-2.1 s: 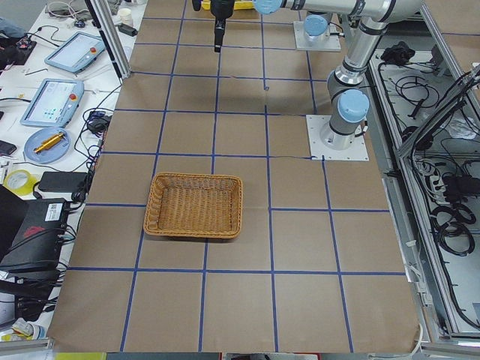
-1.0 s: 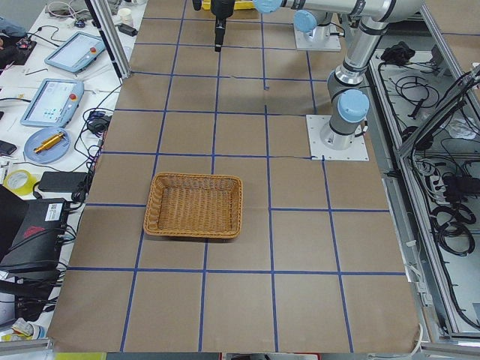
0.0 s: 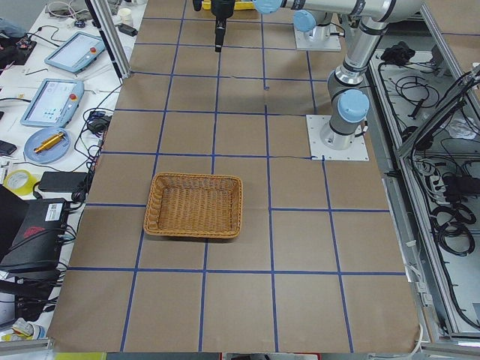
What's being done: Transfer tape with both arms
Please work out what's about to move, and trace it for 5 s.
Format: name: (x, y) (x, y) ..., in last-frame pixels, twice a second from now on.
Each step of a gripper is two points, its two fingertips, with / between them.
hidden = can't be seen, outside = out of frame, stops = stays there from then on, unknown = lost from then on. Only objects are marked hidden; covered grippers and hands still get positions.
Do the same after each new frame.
robot's left gripper: (218, 52)/(219, 37) (218, 52)/(219, 37) (218, 52)/(219, 37) (218, 52)/(219, 37) (218, 52)/(219, 37) (218, 52)/(219, 37) (218, 53)/(219, 38) (215, 56)/(216, 41) (207, 68)/(208, 52) (208, 70)/(209, 57) (217, 83)/(217, 71)
robot's right gripper: outside outside outside (208, 32)/(209, 30) (208, 67)/(210, 65) (210, 76)/(212, 74) (212, 80)/(214, 78) (208, 72)/(214, 65) (207, 30)/(212, 20) (222, 0)/outside outside

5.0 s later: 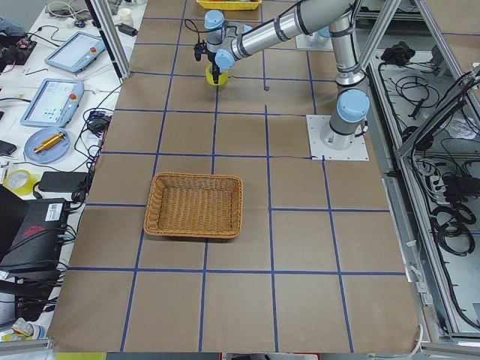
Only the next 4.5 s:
yellow tape roll: (217, 74) (216, 75) (215, 75) (199, 83) (192, 118) (191, 164) (191, 192) (192, 200) stops
robot's left gripper: (217, 83)/(218, 71) (219, 86)/(220, 77) (217, 83)/(217, 81) (199, 88)/(199, 85) (188, 128)/(188, 124) (185, 185)/(187, 180) (187, 210)/(189, 205) (185, 208)/(189, 195) (184, 139)/(188, 120) (211, 69)/(210, 53)

